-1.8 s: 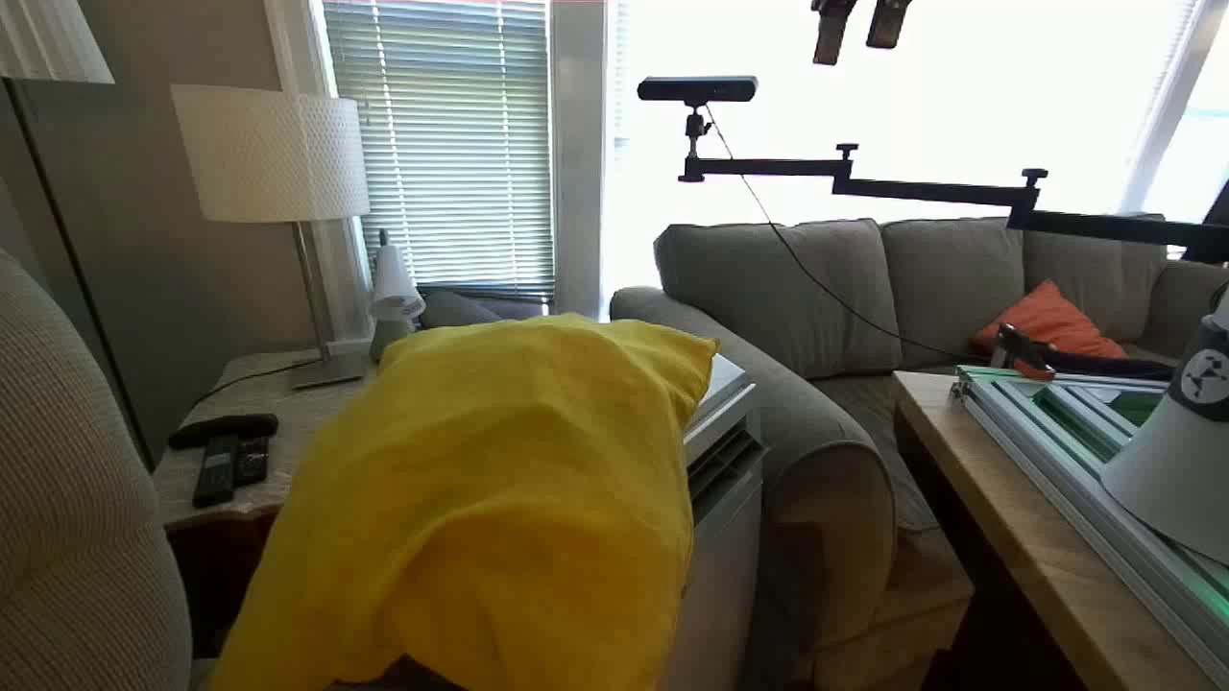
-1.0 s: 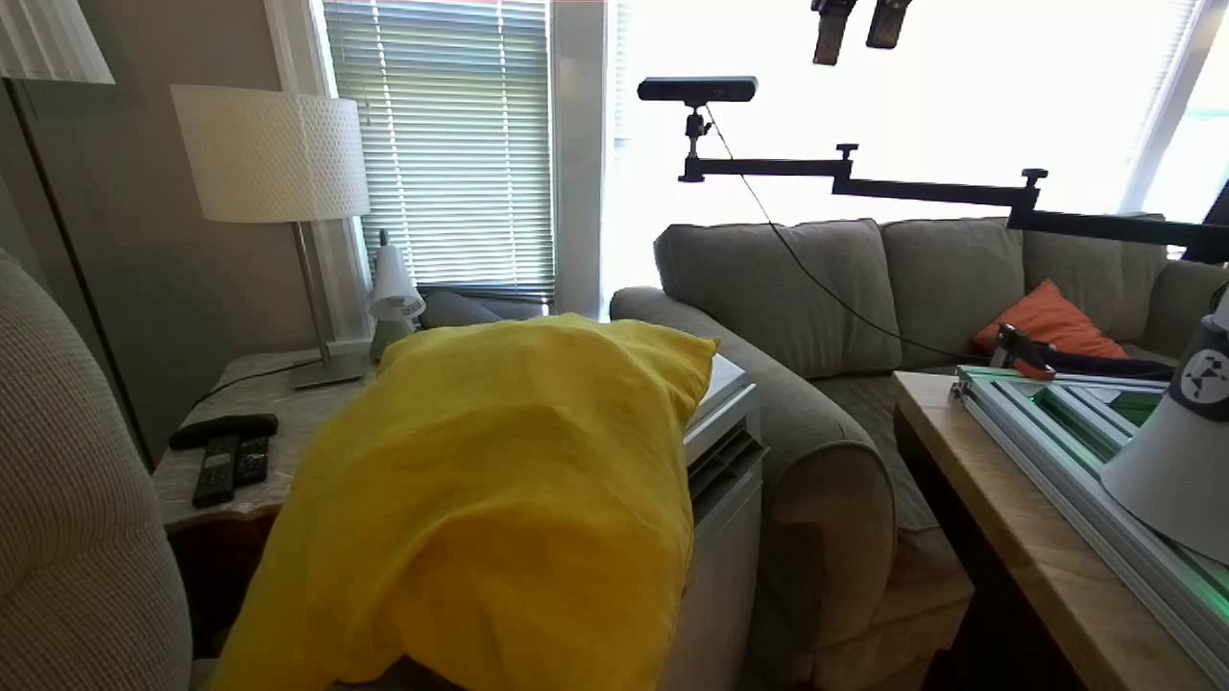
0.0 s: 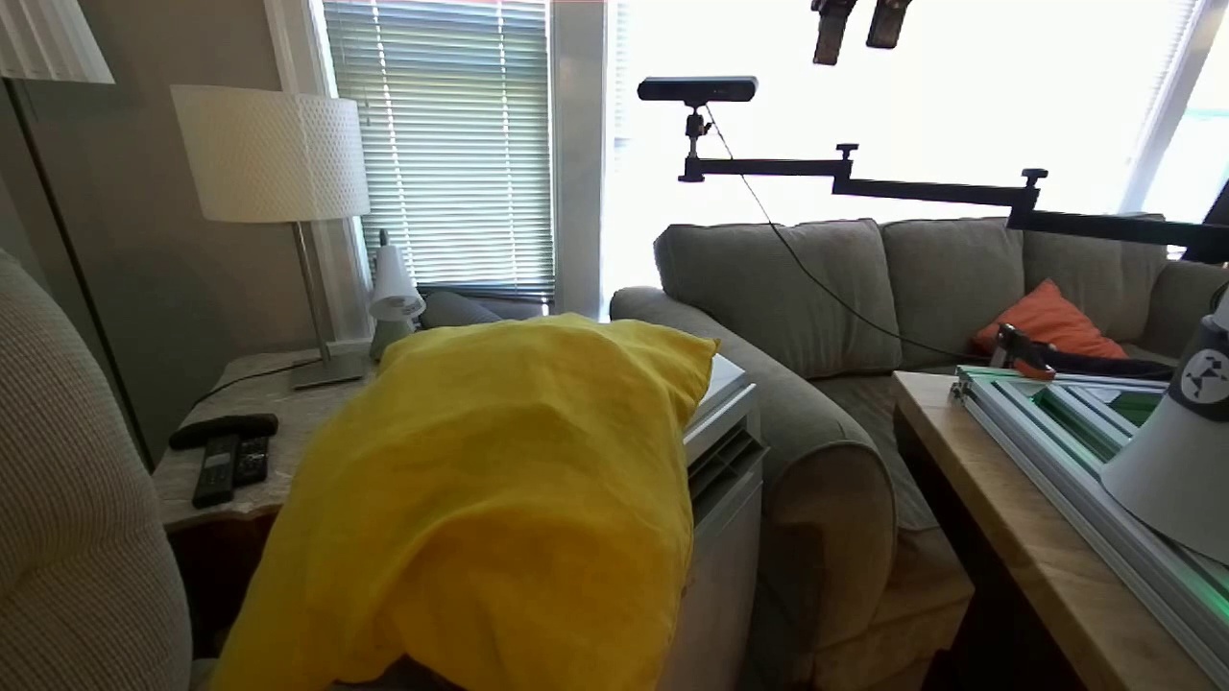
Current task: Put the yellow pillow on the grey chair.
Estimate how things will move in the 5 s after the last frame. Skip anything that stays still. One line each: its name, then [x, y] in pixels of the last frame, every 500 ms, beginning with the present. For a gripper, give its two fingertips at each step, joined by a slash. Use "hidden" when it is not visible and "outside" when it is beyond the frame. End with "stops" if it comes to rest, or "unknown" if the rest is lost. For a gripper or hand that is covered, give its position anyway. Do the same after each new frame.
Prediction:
gripper: [823, 70]/[871, 58] [823, 70]/[871, 58] [824, 76]/[868, 65] [804, 173]/[820, 169] [763, 193]/[774, 192] [754, 201]/[764, 204] [691, 225]/[699, 230] [648, 246]/[668, 241] [642, 309]/[661, 310] [640, 314]/[657, 314] [623, 324]/[641, 325]

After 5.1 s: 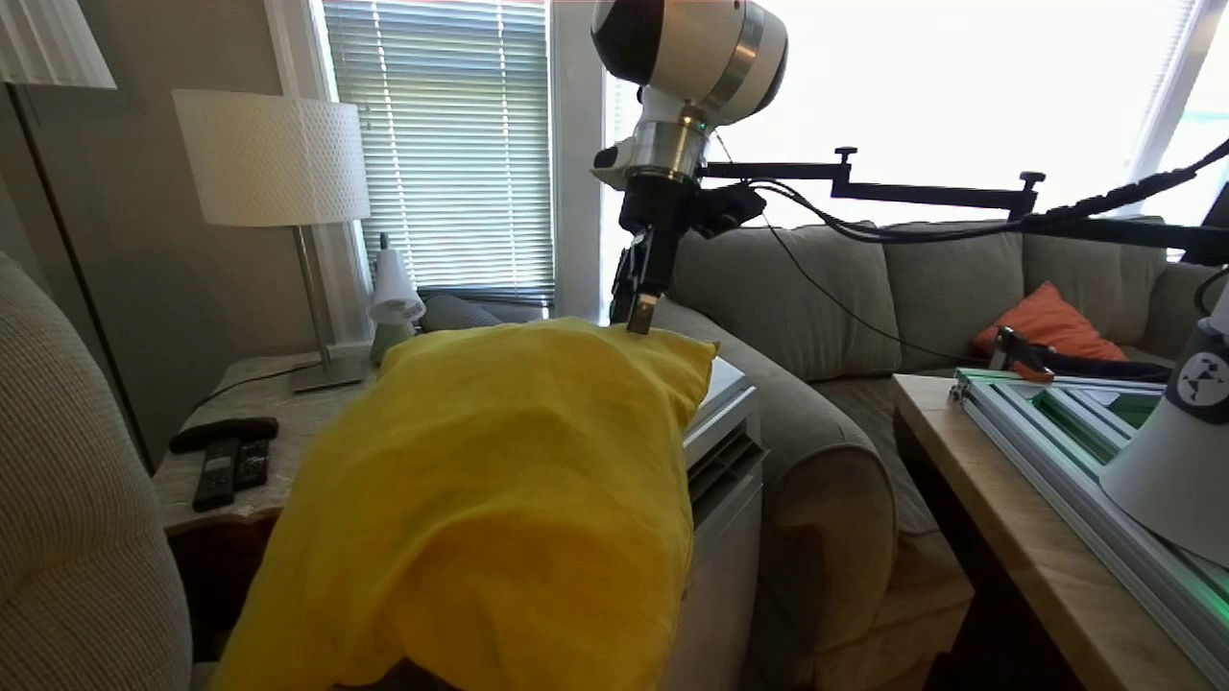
yellow pillow: [484, 507] [482, 510] [478, 510] [467, 489] [396, 414] [299, 350] [209, 362] [135, 393] [92, 451] [146, 625] [150, 637]
gripper: [620, 332]/[638, 334] [615, 367]/[630, 371] [602, 372]/[607, 374] [531, 302]/[533, 302] [381, 165]/[384, 165] [268, 83]/[272, 83] [90, 17]/[97, 19] outside outside outside outside

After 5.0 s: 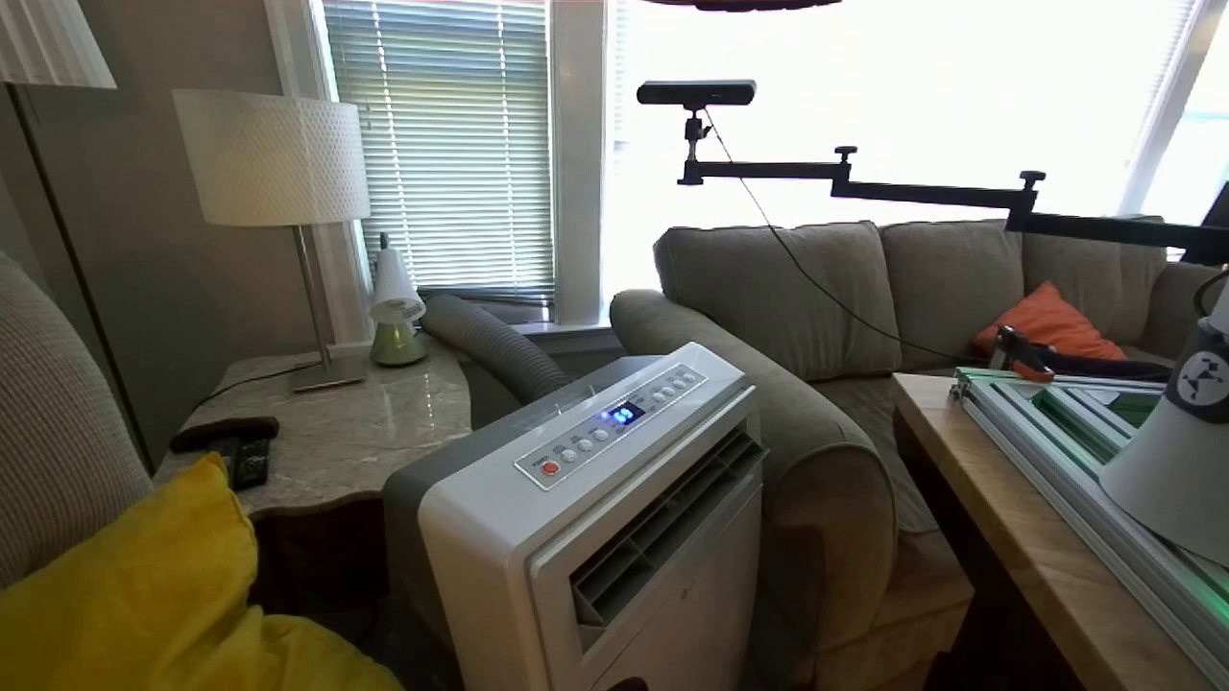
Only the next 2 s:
gripper: outside [299, 96]/[336, 112] [327, 97]/[353, 113] [365, 118]/[343, 126] [418, 164]/[363, 158]

